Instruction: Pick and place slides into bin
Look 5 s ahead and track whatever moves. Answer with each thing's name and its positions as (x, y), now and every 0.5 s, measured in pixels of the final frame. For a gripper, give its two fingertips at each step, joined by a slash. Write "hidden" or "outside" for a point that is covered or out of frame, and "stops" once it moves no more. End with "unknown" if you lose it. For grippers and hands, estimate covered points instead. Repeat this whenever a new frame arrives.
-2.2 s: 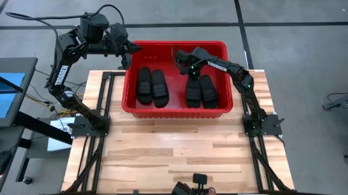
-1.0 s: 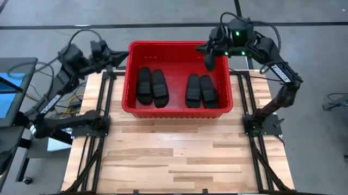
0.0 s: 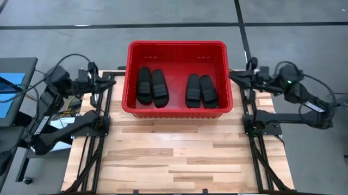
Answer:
robot's left gripper: (118, 80)/(118, 80) (112, 91)/(112, 91) (111, 88)/(111, 88) (108, 80)/(108, 80) (114, 80)/(114, 80) (113, 79)/(113, 79) (114, 79)/(114, 79) (120, 96)/(120, 96) (122, 100)/(122, 100) (123, 120)/(123, 120) (132, 127)/(132, 127)
robot's right gripper: (227, 75)/(227, 75) (244, 85)/(244, 85) (259, 90)/(259, 90) (254, 82)/(254, 82) (248, 85)/(248, 85) (227, 91)/(227, 91) (228, 88)/(228, 88) (231, 113)/(231, 113) (235, 119)/(235, 119) (243, 138)/(243, 138) (238, 151)/(238, 151)

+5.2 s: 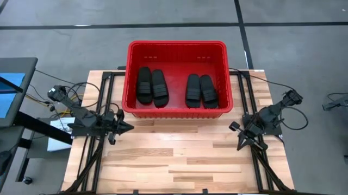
robot's left gripper: (135, 128)/(135, 128) (134, 138)/(134, 138) stops
robot's right gripper: (238, 151)/(238, 151) (235, 151)/(235, 151) (227, 147)/(227, 147) stops

